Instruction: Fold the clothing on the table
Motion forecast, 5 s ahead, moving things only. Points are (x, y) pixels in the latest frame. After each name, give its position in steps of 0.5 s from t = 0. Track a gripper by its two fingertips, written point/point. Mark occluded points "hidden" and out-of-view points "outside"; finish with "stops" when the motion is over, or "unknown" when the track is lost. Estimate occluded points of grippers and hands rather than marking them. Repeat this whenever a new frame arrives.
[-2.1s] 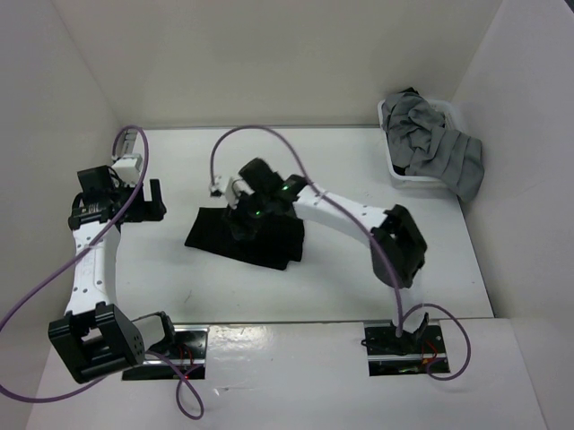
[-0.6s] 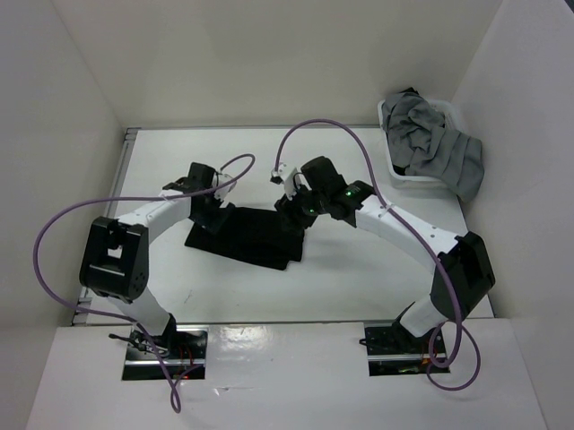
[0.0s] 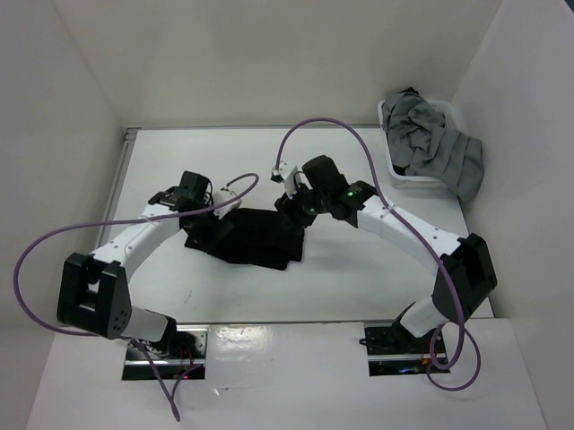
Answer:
robot's left gripper: (195, 225)/(213, 246) (198, 228)/(215, 250) (193, 226)/(213, 244) (188, 223)/(209, 240) (195, 228)/(214, 247) (199, 238)/(213, 261) (195, 226)/(213, 247) (195, 225)/(214, 244) (203, 234)/(220, 254) (209, 253)/(221, 276) (199, 223)/(217, 243)

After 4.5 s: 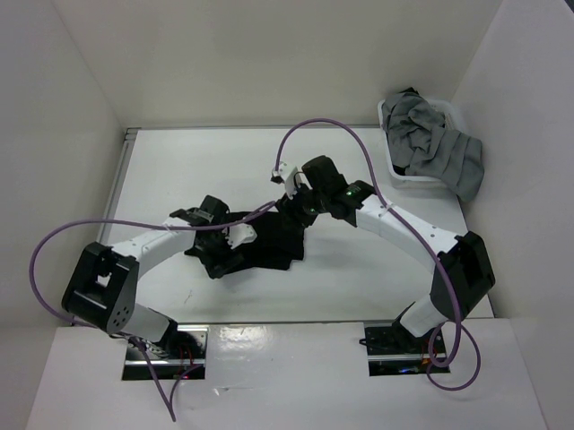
robot's left gripper: (209, 253)/(221, 276) (199, 222)/(218, 242) (189, 228)/(209, 241) (196, 225)/(206, 231) (206, 233)/(206, 233) (207, 238)/(207, 238) (211, 236)/(211, 236) (207, 236)/(207, 236) stops
robot's right gripper: (283, 227)/(292, 213) (283, 227)/(292, 213) (283, 227)/(292, 213) (283, 227)/(293, 214) (288, 222)/(300, 210) (291, 229)/(310, 219) (291, 229)/(308, 221) (293, 232)/(312, 225) (292, 234)/(309, 228) (285, 240)/(294, 236) (289, 237)/(289, 237)

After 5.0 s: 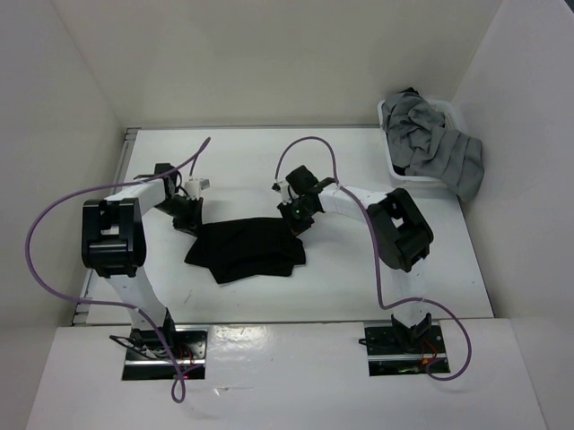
black garment: (247, 248) (272, 233) (290, 221) (277, 223) (265, 223) (257, 221) (246, 223) (235, 224) (224, 226) (215, 225) (209, 224)
robot's left gripper: (205, 237)/(205, 237) (228, 227)/(228, 227) (249, 238)/(249, 238) (240, 231)/(240, 231) (230, 223)/(230, 223) (230, 223)/(230, 223) (231, 223)/(231, 223) (231, 223)/(231, 223) (204, 218)/(206, 217) (161, 196)/(183, 195) (200, 212)/(216, 214)
robot's right gripper: (289, 238)/(289, 238) (313, 208)/(313, 208) (316, 189)/(316, 189) (294, 198)/(294, 198) (282, 201)/(282, 201) (263, 200)/(263, 200) (246, 214)/(246, 214) (221, 230)/(232, 221) (248, 199)/(265, 185) (317, 198)/(341, 183) (337, 201)/(363, 187)

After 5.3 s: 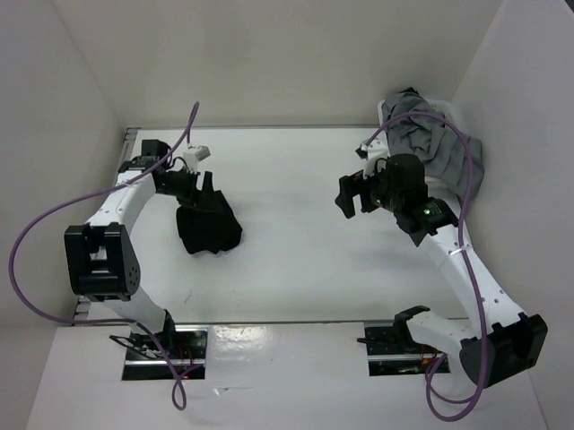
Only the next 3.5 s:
black garment: (209, 224) (209, 224) (210, 224) (213, 224) (236, 235) (262, 248) stops
robot's left gripper: (208, 204)/(223, 209) (197, 213)/(215, 215) (184, 218)/(203, 218) (184, 223)/(203, 222) (223, 227)/(241, 236) (244, 231)/(261, 246) (180, 179)/(208, 188) (139, 193)/(169, 192)
robot's right gripper: (336, 200)/(362, 186) (335, 202)/(360, 188) (334, 203)/(360, 189) (336, 203)/(361, 188) (336, 203)/(361, 188) (336, 202)/(361, 188) (353, 192)/(382, 181) (388, 174)/(422, 175)

